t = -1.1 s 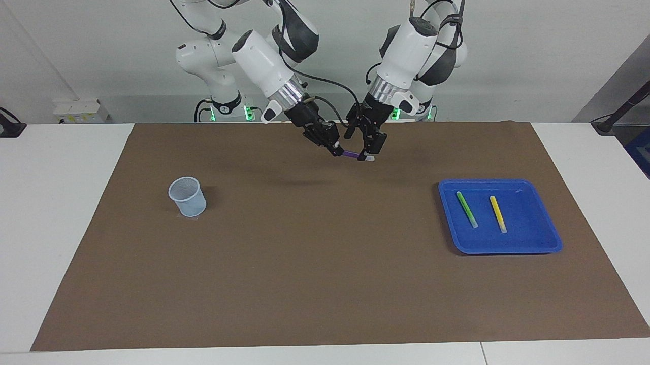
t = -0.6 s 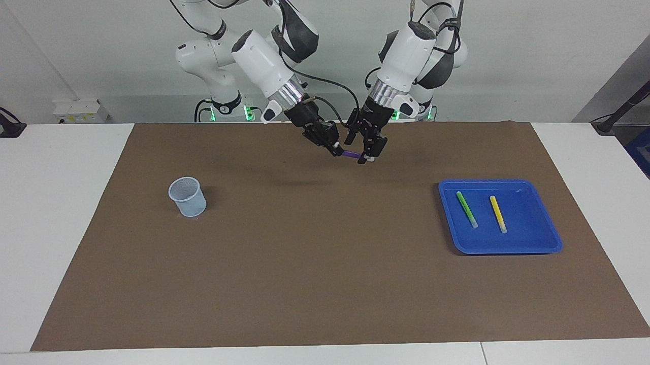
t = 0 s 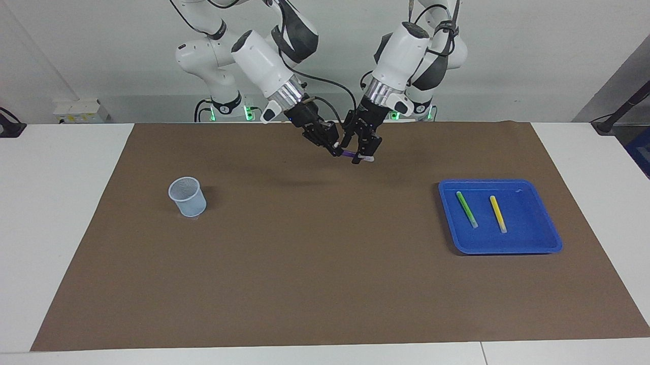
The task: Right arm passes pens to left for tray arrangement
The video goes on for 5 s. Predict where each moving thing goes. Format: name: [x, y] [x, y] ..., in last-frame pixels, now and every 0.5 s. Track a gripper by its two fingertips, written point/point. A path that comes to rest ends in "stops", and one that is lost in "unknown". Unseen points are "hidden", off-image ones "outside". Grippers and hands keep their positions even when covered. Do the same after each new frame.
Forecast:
purple pen: [353, 155] [353, 155] [353, 154] [353, 153] [367, 148] [411, 148] [459, 150] [505, 153] [522, 176] [522, 196] [518, 208]
robot's left gripper: [354, 163]/[343, 149] [351, 162]/[346, 155] [351, 161]/[349, 158] [349, 160]/[347, 156] [356, 155]/[357, 151] [404, 149]/[408, 147] [455, 150]/[460, 149] [502, 150]/[507, 150] [519, 172]/[524, 172] [516, 195]/[521, 195] [512, 210]/[517, 210]
robot's right gripper: [338, 155]/[341, 155] [338, 155]/[341, 155] [338, 155]/[342, 155] [332, 154]/[345, 153] [302, 156]/[324, 157] [257, 155]/[284, 154] [212, 156]/[243, 153] [197, 167]/[229, 163] [188, 169]/[221, 165] [186, 170]/[219, 166] [177, 170]/[209, 167]

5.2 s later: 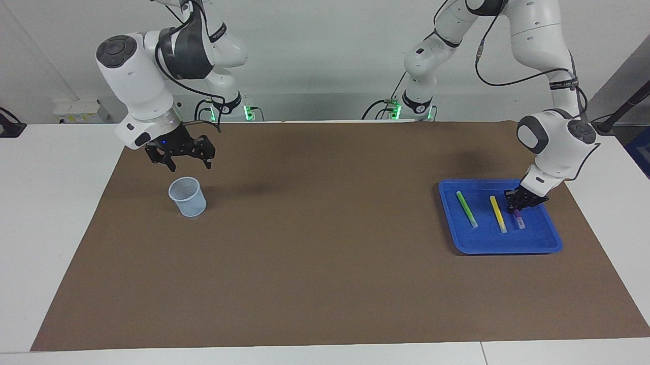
robot's left gripper: [511, 211]/[516, 212] [505, 212]/[523, 212] [502, 211]/[528, 211] [511, 207]/[539, 207] [509, 198]/[538, 195] [493, 187]/[523, 183] [490, 166]/[520, 163] [492, 160]/[523, 155] [494, 158]/[525, 153] [476, 154]/[510, 153] [483, 142]/[518, 141]
robot's right gripper: [176, 170]/[209, 167] [173, 170]/[206, 168] [167, 159]/[201, 157] [147, 155]/[182, 156] stops

